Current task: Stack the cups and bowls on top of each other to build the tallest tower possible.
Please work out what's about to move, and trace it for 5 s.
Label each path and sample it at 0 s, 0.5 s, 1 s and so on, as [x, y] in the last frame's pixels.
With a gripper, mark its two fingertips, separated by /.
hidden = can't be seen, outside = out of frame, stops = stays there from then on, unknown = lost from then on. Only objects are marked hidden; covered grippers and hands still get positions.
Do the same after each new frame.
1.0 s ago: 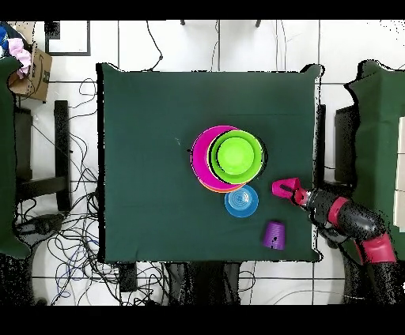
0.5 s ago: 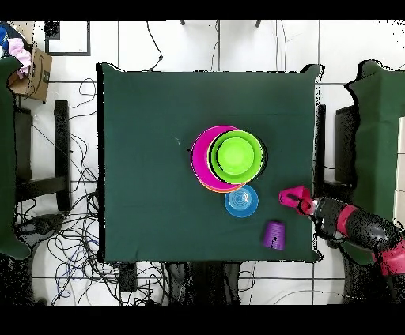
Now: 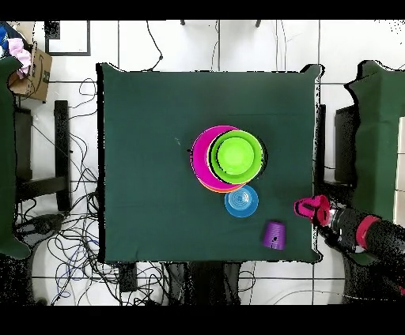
pink cup: [311, 207] [311, 207] [303, 206] [280, 201] [255, 197] [246, 196] [246, 195] hidden hidden hidden hidden
green bowl: [236, 157] [236, 157] [236, 157] [236, 157] [236, 157] [236, 157] [236, 157] [236, 157] [237, 158] [239, 168] [245, 186]
gripper: [306, 204]/[306, 204] [306, 203]/[306, 203] [300, 201]/[300, 201] [283, 196]/[283, 196] [262, 191]/[262, 191] [252, 189]/[252, 189] [257, 185]/[257, 185] [255, 175]/[255, 175] [241, 170]/[241, 170] [238, 173]/[238, 173] [244, 178]/[244, 178]

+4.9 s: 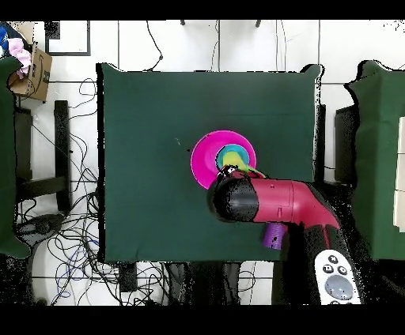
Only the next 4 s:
pink cup: hidden hidden [249, 182] [250, 181] [250, 179] [250, 176] [251, 172] [250, 168] [244, 164]
green bowl: [244, 188] [249, 179] [248, 178] [249, 176] [247, 176] [247, 174] [248, 171] [246, 167] [244, 162]
yellow cup: [235, 165] [232, 162] [232, 161] [232, 161] [230, 161] [230, 160] [230, 161] [230, 160] [228, 158]
gripper: [243, 176]/[243, 176] [249, 180]/[249, 180] [249, 175]/[249, 175] [248, 174]/[248, 174] [246, 171]/[246, 171] [242, 167]/[242, 167] [242, 163]/[242, 163] [241, 158]/[241, 158] [234, 152]/[243, 161]

